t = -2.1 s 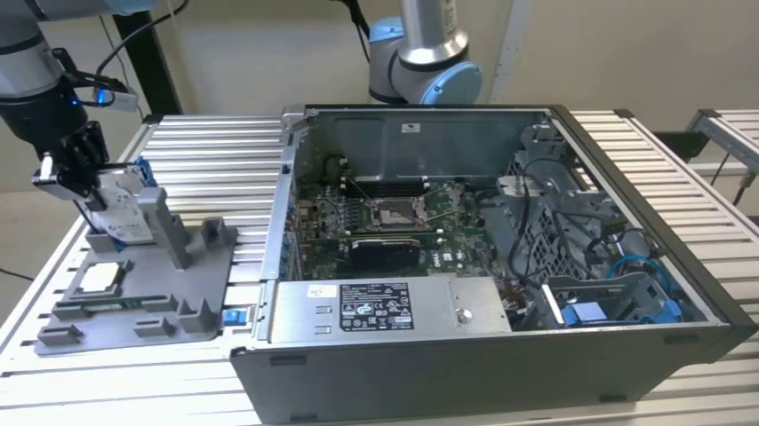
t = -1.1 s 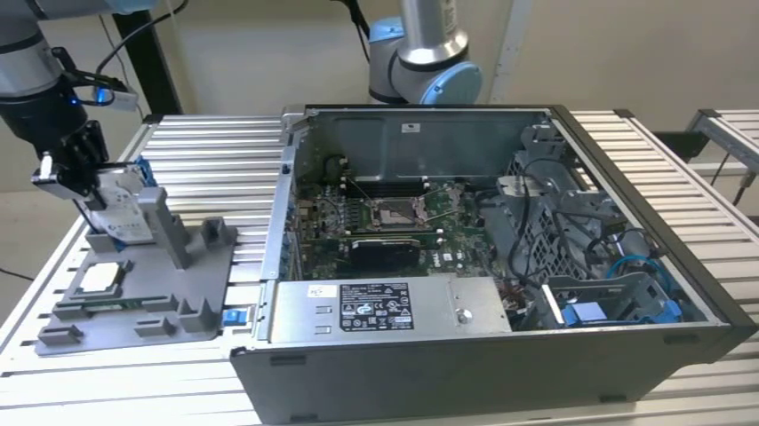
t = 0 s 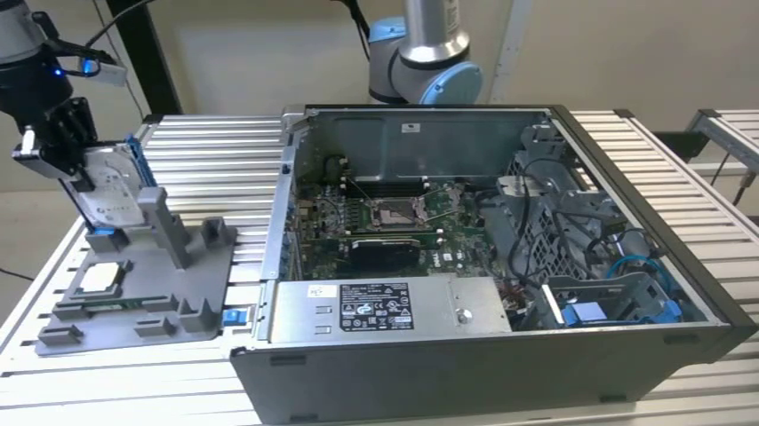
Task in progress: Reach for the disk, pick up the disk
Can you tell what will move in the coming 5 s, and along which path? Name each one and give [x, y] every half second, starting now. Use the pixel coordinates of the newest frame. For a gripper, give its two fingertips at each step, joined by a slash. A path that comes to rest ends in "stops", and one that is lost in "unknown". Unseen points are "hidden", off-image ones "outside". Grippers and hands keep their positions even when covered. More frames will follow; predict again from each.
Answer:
hard disk in blue caddy: [113, 187] [106, 176] [100, 166] [95, 158] [91, 149] [87, 141] [81, 132] [76, 122] [70, 110] [63, 97] [57, 85]
gripper: [91, 187]/[91, 187] [84, 175]/[84, 175] [76, 163]/[76, 163] [70, 154]/[70, 154] [65, 146]/[65, 146] [60, 137]/[60, 137] [55, 129]/[55, 129] [49, 120]/[49, 120] [44, 111]/[44, 111] [37, 101]/[37, 101] [28, 85]/[28, 85]

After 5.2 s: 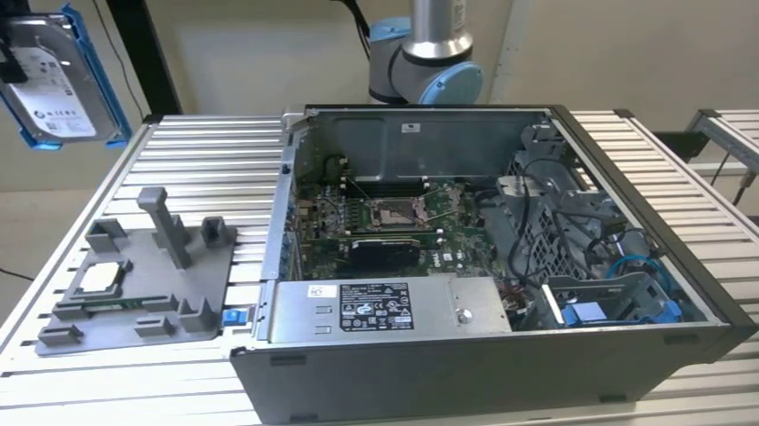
hard disk in blue caddy: [55, 80] [48, 68] [41, 56] [37, 46] [45, 45] [53, 44] [61, 42] [72, 41] [95, 41] [117, 40] [135, 40]
gripper: [23, 78]/[23, 78] [14, 63]/[14, 63] [6, 51]/[6, 51] outside outside [1, 35]/[1, 35] [22, 35]/[22, 35] [45, 35]/[45, 35] [68, 35]/[68, 35] [90, 35]/[90, 35] [111, 35]/[111, 35]

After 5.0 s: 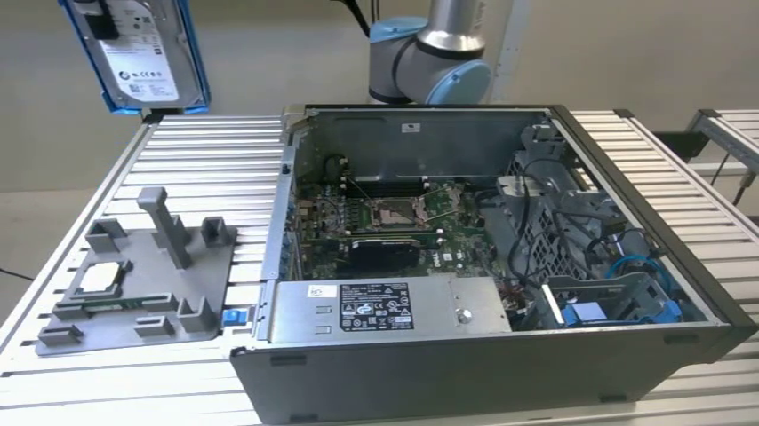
hard disk in blue caddy: [135, 40] [154, 39] [174, 39] [195, 39] [215, 39] [233, 38] [249, 38] [263, 38] [275, 38] [283, 38] [285, 38]
gripper: [111, 35]/[111, 35] [131, 34]/[131, 34] [151, 34]/[151, 34] [171, 34]/[171, 34] [193, 34]/[193, 34] [210, 34]/[210, 34] [228, 34]/[228, 34] [242, 34]/[242, 34] [252, 34]/[252, 34] [261, 34]/[261, 34] [262, 34]/[262, 34]

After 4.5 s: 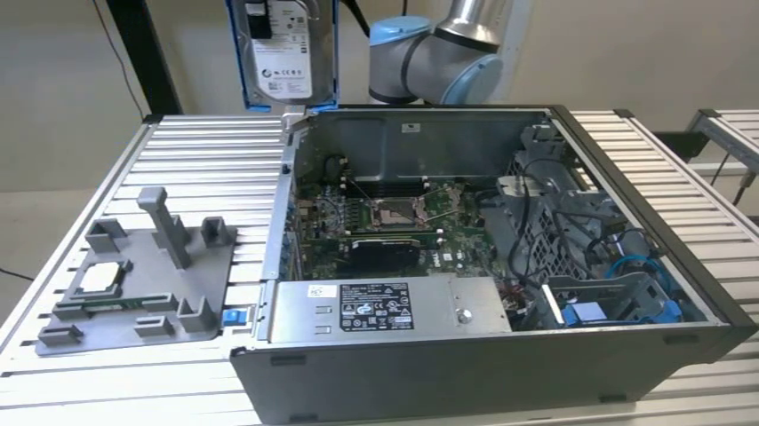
hard disk in blue caddy: [283, 38] [285, 38] [285, 38] [293, 37] [305, 37] [324, 37] [344, 37] [361, 37] [378, 37] [395, 37] [408, 37]
gripper: [261, 34]/[261, 34] [262, 34]/[262, 34] [263, 34]/[263, 34] [271, 34]/[271, 34] [282, 34]/[282, 34] [298, 34]/[298, 34] [319, 34]/[319, 34] [336, 34]/[336, 34] [352, 34]/[352, 34] [372, 35]/[372, 35] [383, 35]/[383, 35]

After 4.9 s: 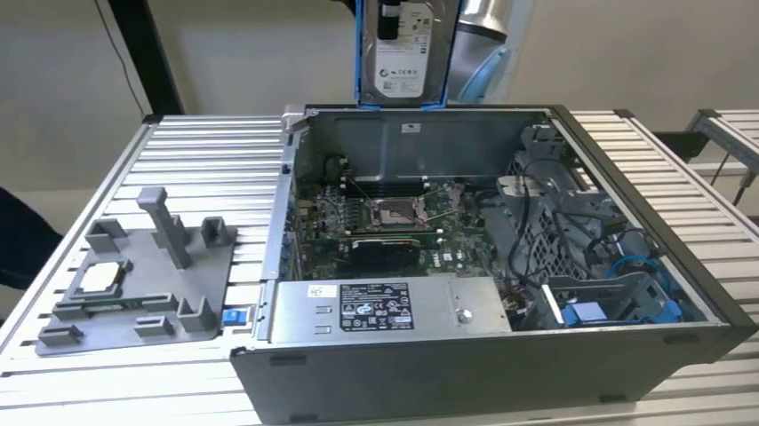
hard disk in blue caddy: [408, 37] [408, 37] [408, 37] [409, 38] [412, 43] [415, 47] [420, 53] [425, 59] [430, 65] [434, 70] [438, 76]
gripper: [383, 35]/[383, 35] [383, 35]/[383, 35] [383, 35]/[383, 35] [384, 36]/[384, 36] [386, 40]/[386, 40] [388, 46]/[388, 46] [392, 51]/[392, 51] [398, 56]/[398, 56] [402, 62]/[402, 62] [404, 67]/[404, 67] [406, 73]/[406, 73]

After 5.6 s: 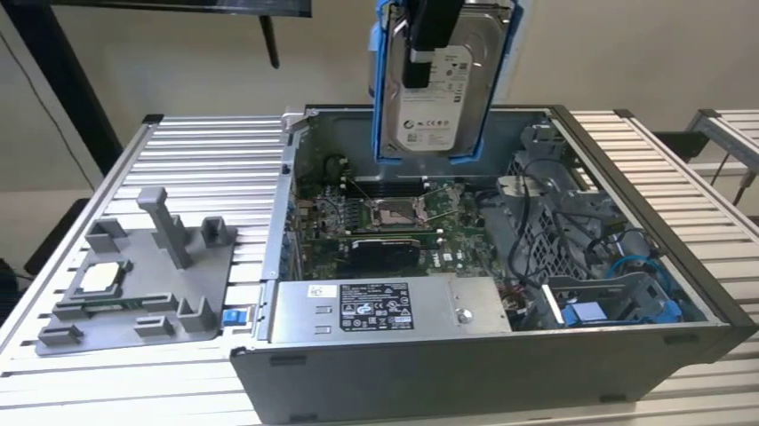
hard disk in blue caddy: [442, 83] [445, 86] [447, 88] [449, 91] [452, 96] [455, 100] [459, 105] [463, 109] [470, 113] [479, 118] [484, 121]
gripper: [409, 82]/[409, 82] [411, 86]/[411, 86] [412, 87]/[412, 87] [415, 89]/[415, 89] [417, 93]/[417, 93] [419, 98]/[419, 98] [421, 102]/[421, 102] [424, 106]/[424, 106] [429, 111]/[429, 111] [438, 116]/[438, 116] [448, 120]/[448, 120]

